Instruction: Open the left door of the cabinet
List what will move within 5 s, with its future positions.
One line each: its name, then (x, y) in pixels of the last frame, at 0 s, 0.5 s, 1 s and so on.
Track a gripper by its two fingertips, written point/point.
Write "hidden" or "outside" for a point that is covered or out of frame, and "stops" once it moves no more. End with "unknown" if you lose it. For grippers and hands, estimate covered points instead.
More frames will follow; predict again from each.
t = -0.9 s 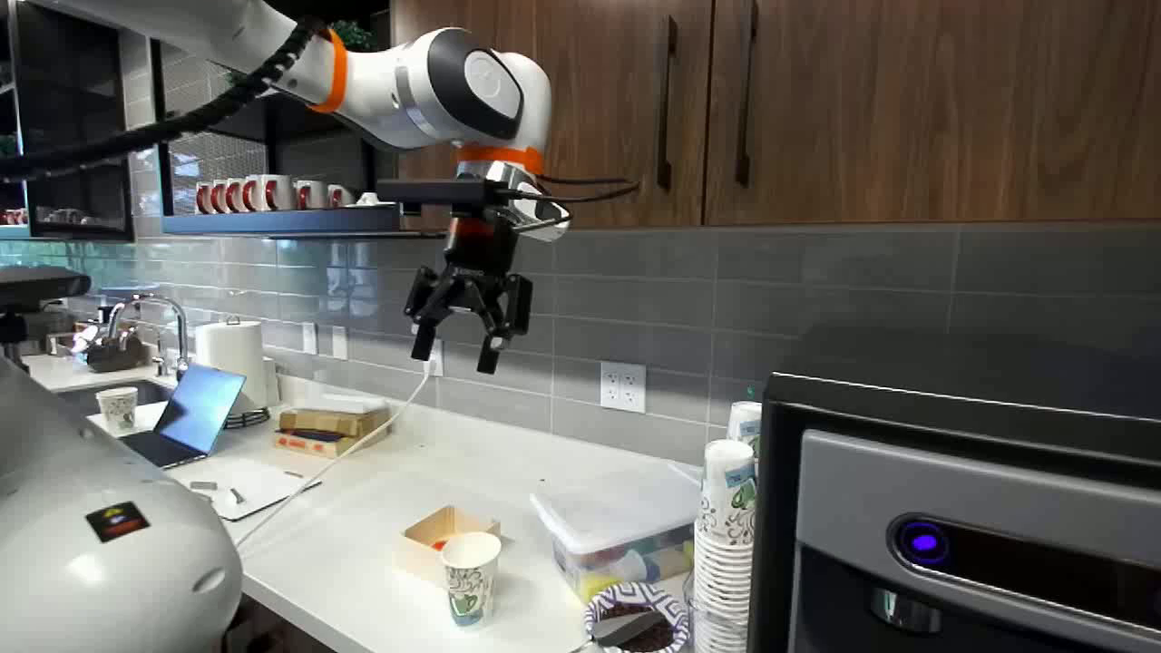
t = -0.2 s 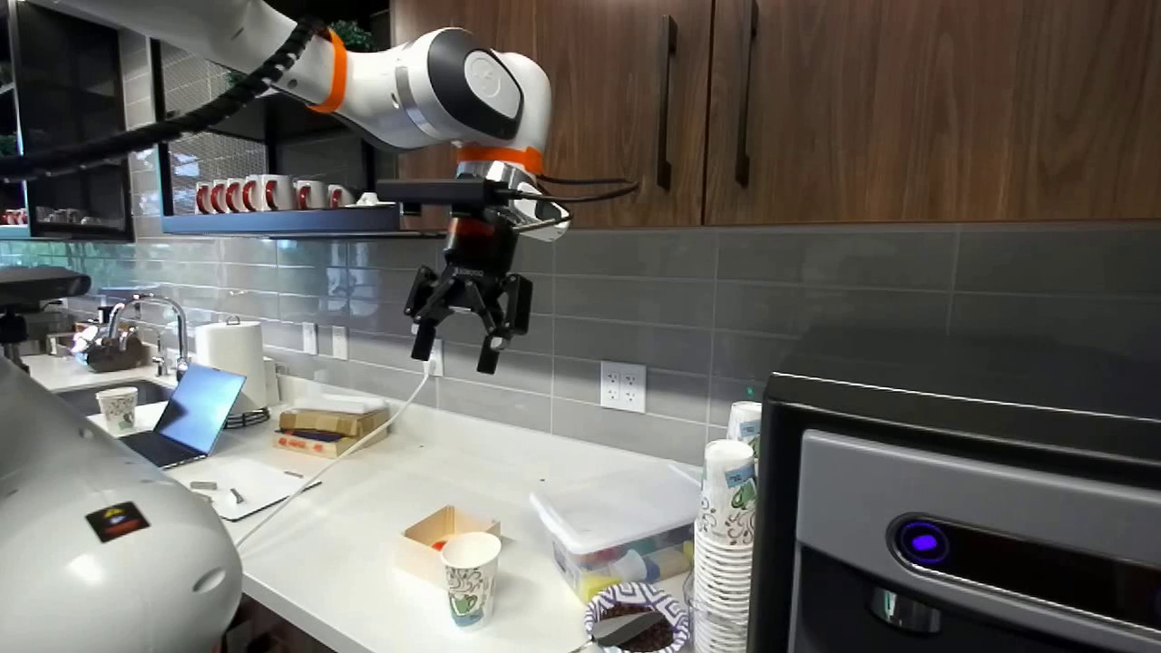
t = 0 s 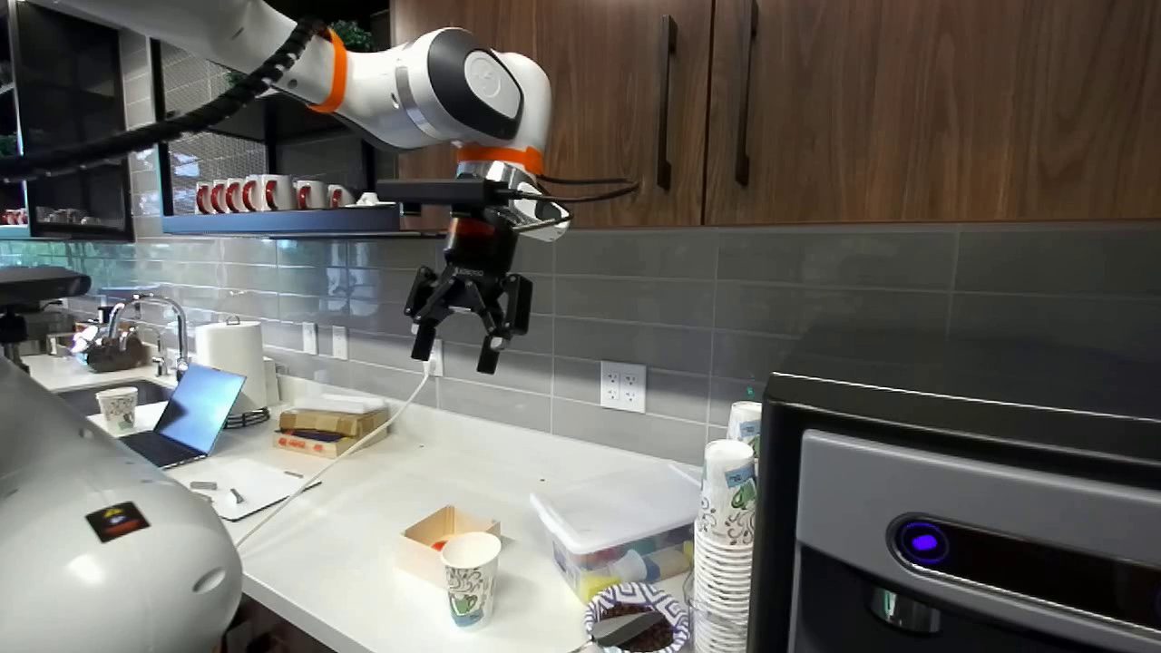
wooden cabinet door with black handle: (553, 112) (553, 112) (553, 112) (553, 112) (553, 112) (553, 112) (552, 112) (548, 112) (545, 112) (528, 110) (507, 108)
gripper: (487, 373)/(426, 362) (514, 336)/(452, 335) (553, 229)/(494, 252) (585, 124)/(533, 160) (647, 56)/(600, 98) (702, 37)/(659, 80) (715, 35)/(675, 78) (713, 35)/(674, 73) (696, 24)/(661, 61) outside/(632, 43) outside/(597, 27)

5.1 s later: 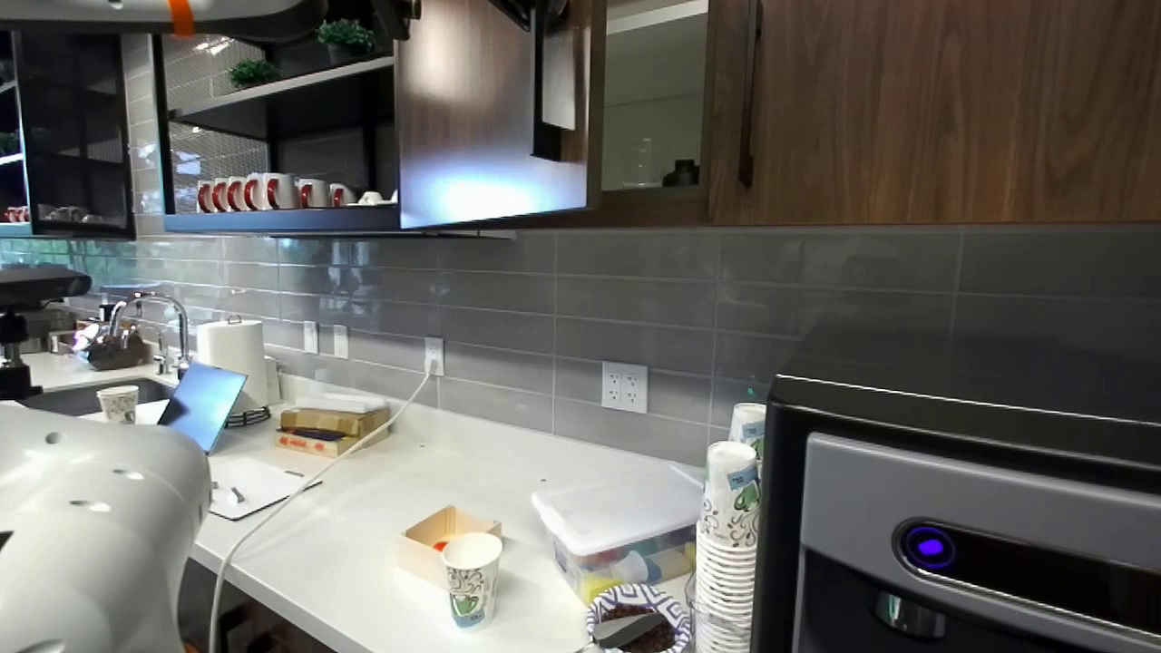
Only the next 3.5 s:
wooden cabinet door with black handle: (501, 107) (498, 107) (496, 107) (498, 107) (514, 109) (535, 111) (542, 111) (550, 112)
gripper: outside/(583, 20) outside/(574, 16) outside/(575, 16) outside/(578, 17) outside/(614, 38) (691, 40)/(648, 87) (691, 96)/(644, 128) (666, 101)/(618, 129)

